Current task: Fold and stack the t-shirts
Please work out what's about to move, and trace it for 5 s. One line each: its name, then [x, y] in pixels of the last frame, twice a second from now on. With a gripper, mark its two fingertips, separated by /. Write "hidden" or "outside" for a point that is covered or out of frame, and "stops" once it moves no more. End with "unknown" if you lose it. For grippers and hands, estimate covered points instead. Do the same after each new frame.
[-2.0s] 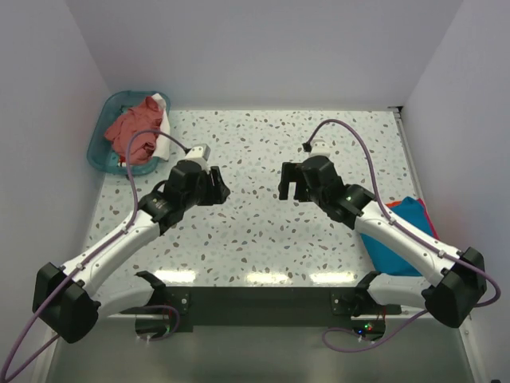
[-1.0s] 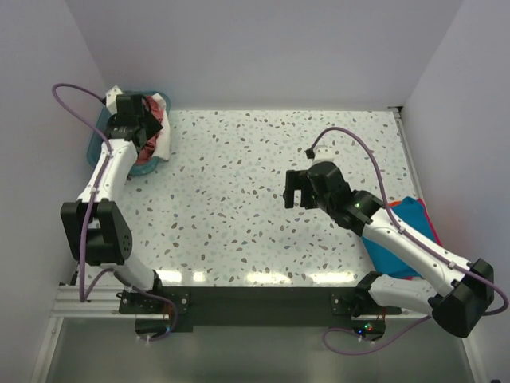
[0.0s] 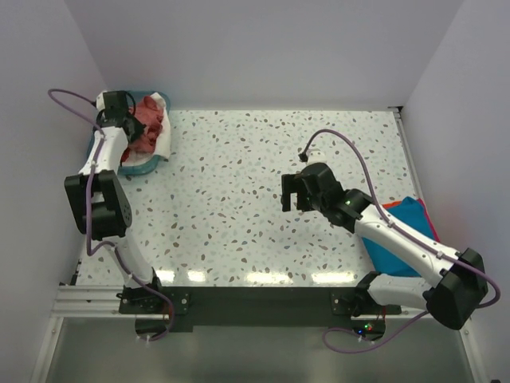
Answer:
salmon red t-shirt: [140, 127] [144, 100] [210, 129] [263, 186] [263, 184] [263, 183] [257, 185] [243, 189] [252, 181] [249, 178] [249, 178]
robot's left gripper: [139, 132]/[139, 132] [119, 59]/[119, 59] [192, 67]/[194, 66] [206, 159]/[216, 154] [240, 212]/[251, 211] [261, 227]/[269, 228] [235, 216]/[235, 216] [181, 194]/[181, 194] [177, 140]/[177, 140] [181, 116]/[193, 111] [193, 197]/[197, 195]
robot's right gripper: [282, 200]/[309, 196] [278, 190]/[306, 186] [291, 175]/[320, 173] [285, 188]/[314, 185] [279, 179]/[304, 177] [283, 176]/[307, 176] [281, 168]/[303, 169] [297, 168]/[297, 168] [360, 155]/[360, 155] [350, 188]/[350, 188] [347, 188]/[347, 188]

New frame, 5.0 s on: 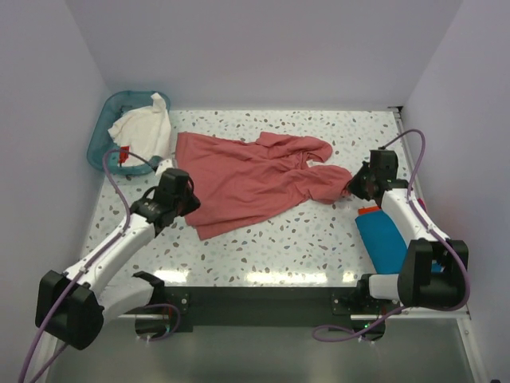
salmon red t-shirt: [249, 178] [249, 178] [249, 178] [249, 177] [257, 171] [268, 160] [270, 167] [265, 126] [274, 55] [264, 145] [260, 195]
robot's left gripper: [193, 203]/[198, 200] [198, 229]/[204, 226] [199, 234]/[207, 230] [204, 233]/[204, 233] [187, 179]/[187, 179] [133, 132]/[133, 132] [148, 84]/[148, 84] [177, 26]/[177, 26] [137, 20]/[137, 20] [170, 185]/[170, 185] [168, 218]/[168, 218]
robot's right gripper: [347, 188]/[347, 188] [347, 189]/[347, 189] [347, 189]/[347, 189] [345, 190]/[345, 190] [352, 179]/[352, 179] [421, 113]/[421, 113] [405, 58]/[405, 58] [361, 22]/[361, 22] [395, 22]/[395, 22] [350, 193]/[350, 193] [354, 213]/[354, 213]

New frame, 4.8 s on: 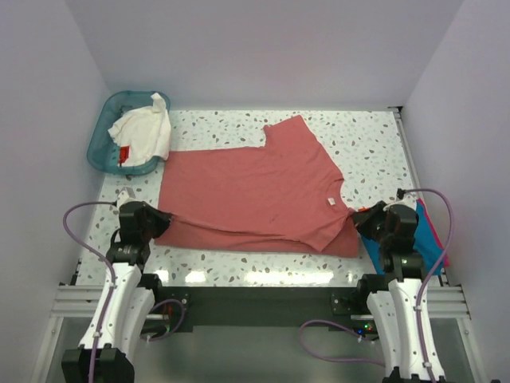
robot's left gripper: [169, 215]/[169, 215] [163, 211]/[163, 211] [163, 215]/[163, 215] [156, 219]/[167, 205] [167, 221]/[180, 208] [168, 223]/[181, 210] [168, 223]/[181, 210] [165, 221]/[178, 208] [161, 206]/[174, 193] [173, 171]/[184, 163] [186, 177]/[197, 170]
robot's right gripper: [353, 214]/[353, 214] [351, 199]/[351, 199] [340, 185]/[340, 185] [326, 173]/[339, 180] [306, 208]/[316, 211] [307, 211]/[311, 212] [306, 204]/[306, 204] [294, 184]/[294, 184] [280, 169]/[296, 174] [306, 148]/[318, 154] [313, 165]/[324, 171]

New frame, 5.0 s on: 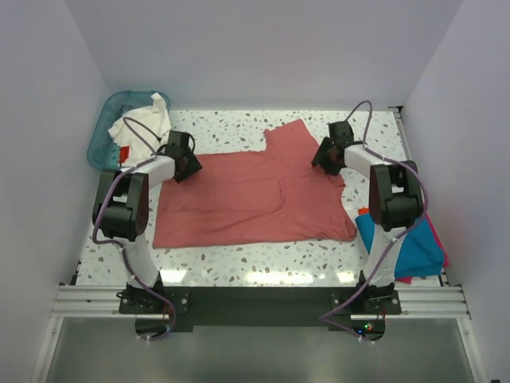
salmon red t-shirt: [257, 193] [265, 195] [269, 196] [269, 196] [269, 196] [269, 196] [269, 196] [266, 191] [261, 178] [260, 176] [259, 181]
robot's left gripper: [186, 177]/[198, 170] [196, 177]/[208, 170] [181, 146]/[193, 141] [180, 154]/[191, 150] [183, 156]/[187, 154] [185, 154]/[185, 154] [186, 152]/[186, 152] [185, 142]/[185, 142] [182, 126]/[182, 126] [183, 122]/[183, 122] [179, 136]/[179, 136]
robot's right gripper: [315, 166]/[325, 172] [330, 172]/[340, 179] [331, 138]/[343, 145] [328, 138]/[339, 143] [320, 133]/[332, 136] [316, 137]/[326, 139] [323, 139]/[323, 139] [325, 135]/[325, 135] [328, 117]/[328, 117] [331, 122]/[331, 122] [340, 134]/[340, 134]

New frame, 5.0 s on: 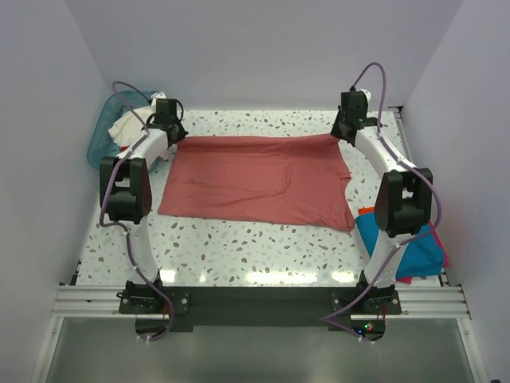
salmon red t-shirt: [259, 180] [259, 188] [260, 193] stops
robot's left gripper: [179, 135]/[179, 135] [174, 151]/[174, 151] [165, 179]/[175, 172] [174, 172]/[185, 164] [193, 175]/[205, 169] [194, 173]/[206, 167] [194, 175]/[206, 169] [194, 179]/[206, 173] [195, 183]/[207, 177] [196, 189]/[207, 184] [193, 193]/[203, 188]
robot's right gripper: [339, 133]/[339, 133] [340, 161]/[340, 161] [330, 195]/[341, 200] [321, 172]/[335, 177] [295, 162]/[308, 165] [298, 169]/[303, 170] [302, 178]/[302, 178] [290, 205]/[290, 205] [287, 205]/[299, 206] [311, 211]/[318, 212] [313, 226]/[318, 227]

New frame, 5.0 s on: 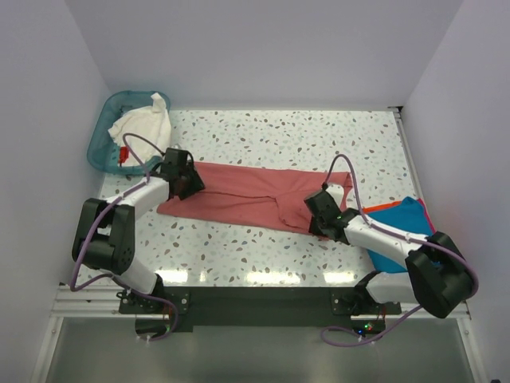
salmon red t-shirt: [260, 197] [259, 194] [249, 183] [249, 192] [249, 195] [249, 195] [251, 194] [262, 190] [268, 188] stops
robot's left gripper: [194, 192]/[204, 187] [194, 205]/[199, 202] [218, 223]/[223, 220] [233, 234]/[249, 230] [232, 205]/[250, 207] [223, 222]/[238, 225] [220, 232]/[232, 234] [253, 228]/[267, 229] [243, 215]/[259, 215] [215, 241]/[231, 241] [214, 250]/[229, 250]
robot's right gripper: [313, 227]/[318, 228] [313, 210]/[317, 212] [301, 161]/[305, 162] [296, 142]/[306, 143] [314, 148]/[326, 151] [310, 163]/[320, 166] [300, 147]/[307, 149] [301, 131]/[316, 134] [307, 133]/[327, 141] [289, 232]/[307, 235] [287, 258]/[302, 262]

